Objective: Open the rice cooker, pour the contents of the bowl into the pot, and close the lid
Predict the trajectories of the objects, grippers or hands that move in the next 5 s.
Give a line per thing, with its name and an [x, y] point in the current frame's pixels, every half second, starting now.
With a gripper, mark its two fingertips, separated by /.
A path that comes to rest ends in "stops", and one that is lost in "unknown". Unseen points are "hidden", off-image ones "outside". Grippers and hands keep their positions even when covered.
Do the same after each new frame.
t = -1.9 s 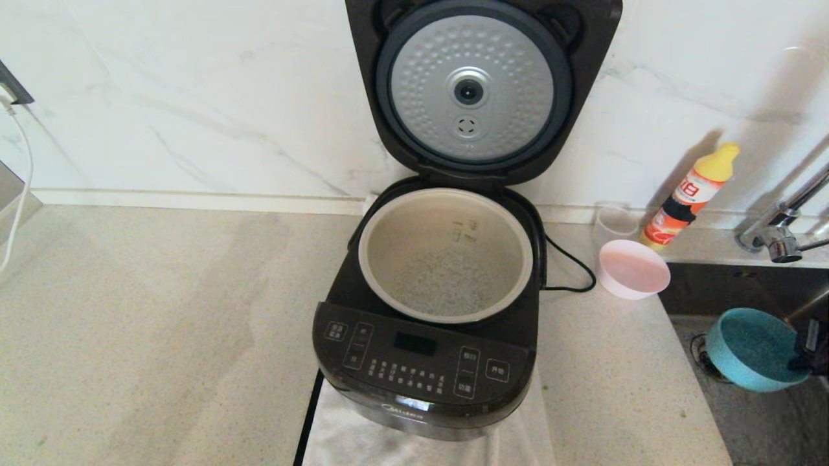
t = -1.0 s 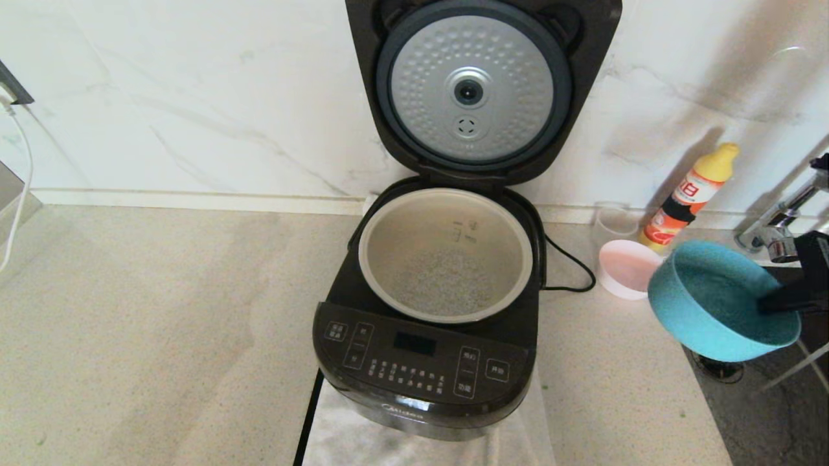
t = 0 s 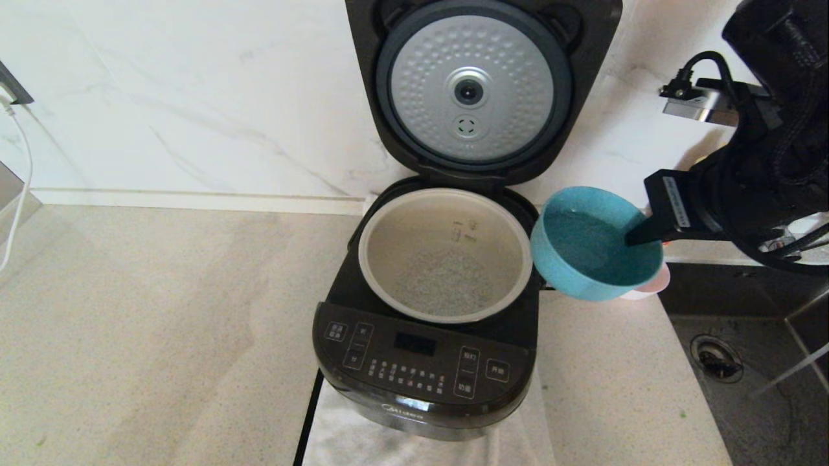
blue plastic bowl: [597, 243] [535, 247] [488, 242] [459, 237] [450, 226] [455, 208] [457, 191] [457, 175] [456, 168] [453, 163] [452, 161]
robot's right gripper: [630, 232]/[631, 232] [571, 230]/[572, 230] [525, 223]/[526, 223] [493, 219]/[494, 219] [486, 212]/[488, 212] [495, 188]/[497, 188] [497, 176]/[499, 176] [501, 162]/[502, 162] [499, 164]/[500, 164] stops

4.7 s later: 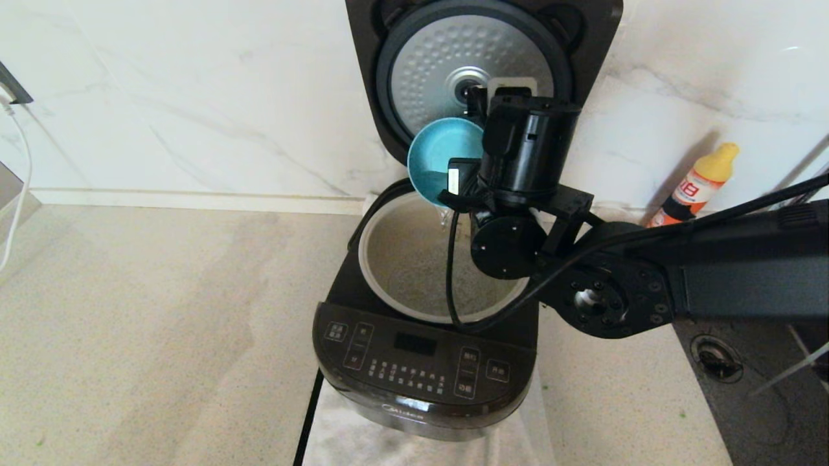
blue plastic bowl: [452, 162] [453, 161] [453, 161] [453, 161] [454, 163] [455, 166] [481, 179] [542, 209] [647, 267] [712, 361] [692, 399]
robot's right gripper: [495, 155]/[497, 155] [494, 159]/[495, 159] [496, 155]/[497, 155] [496, 153]/[497, 153] [487, 153]/[489, 153] [494, 155]/[495, 155] [524, 148]/[526, 148] [585, 178]/[586, 177] [699, 233]/[700, 232] [762, 355]/[764, 355] [737, 436]/[739, 436]

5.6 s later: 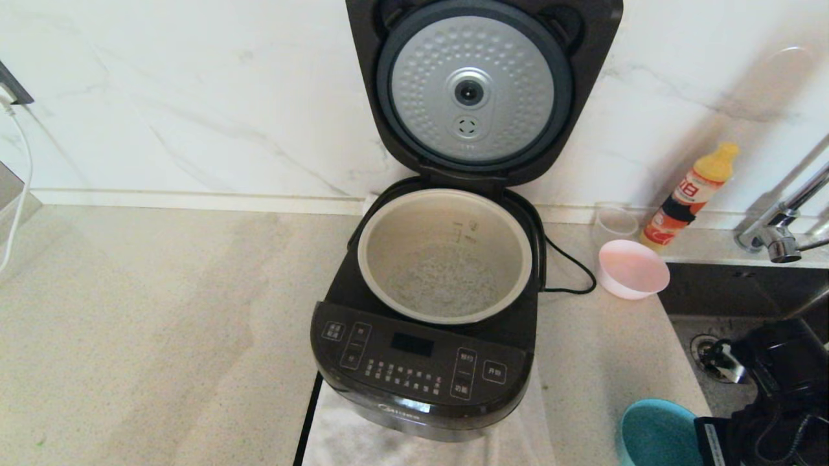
blue plastic bowl: [667, 444] [656, 428] stops
robot's right gripper: [704, 440]/[706, 440] [680, 416]/[701, 419] [691, 389]/[753, 401] outside outside outside outside outside outside outside outside

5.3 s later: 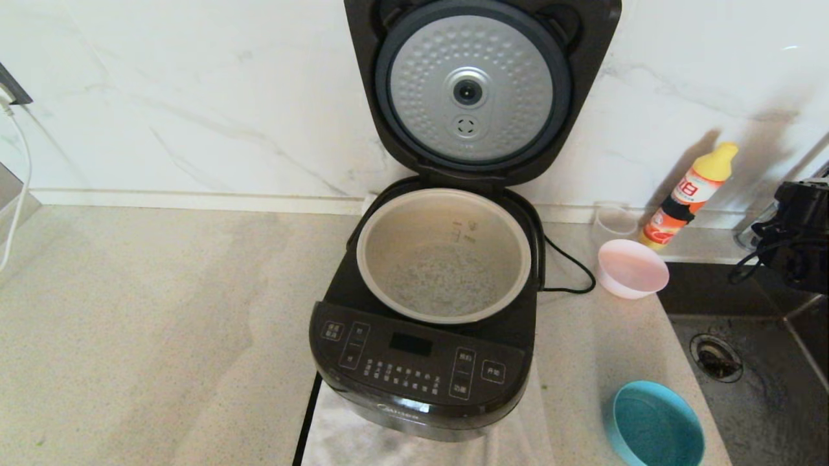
robot's right gripper: [828, 231]/outside outside outside outside outside [750, 75]/[750, 76] [645, 93]/[645, 94] [610, 72]/[610, 73] [594, 50]/[594, 51] [591, 43]/[591, 43] [576, 43]/[576, 44]

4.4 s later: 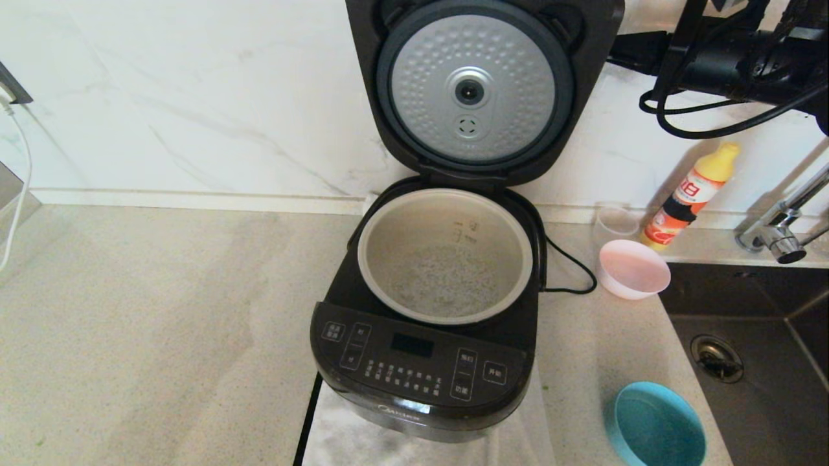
black rice cooker lid: [475, 75] [475, 75] [474, 77] [470, 88] [461, 115] [450, 166] [439, 225] [438, 237] [437, 249] [436, 256] [435, 256]
robot's right gripper: [592, 42]/[592, 43] [580, 42]/[580, 43] [573, 37]/[573, 38] [550, 45]/[550, 46] [532, 93]/[532, 94] [525, 142]/[525, 143] [523, 218]/[523, 219] [512, 273]/[512, 273] [493, 314]/[493, 314] [506, 296]/[507, 296] [545, 221]/[545, 222]

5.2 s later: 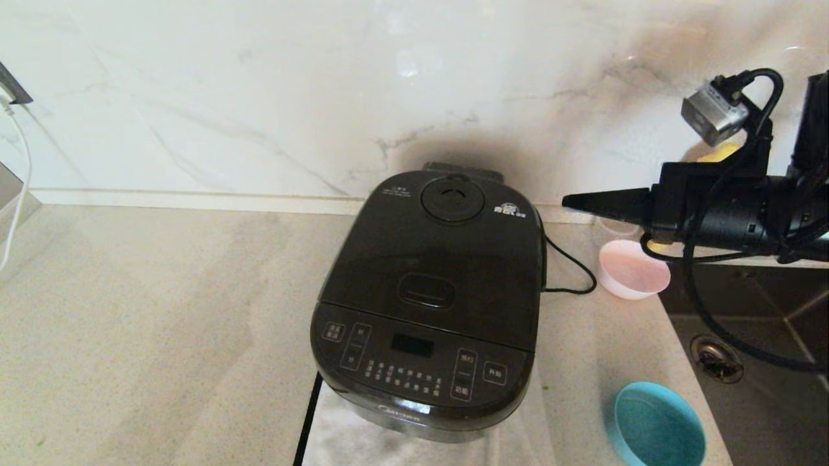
robot's right gripper: [568, 194]/[568, 195] [636, 182]/[637, 182] [648, 295]/[649, 295] [572, 353]/[573, 353] [518, 377]/[519, 376] [504, 377]/[505, 377] [507, 365]/[508, 364] [504, 350]/[505, 349] [498, 346]/[500, 345] [488, 346]/[489, 345] [485, 350]/[487, 350]

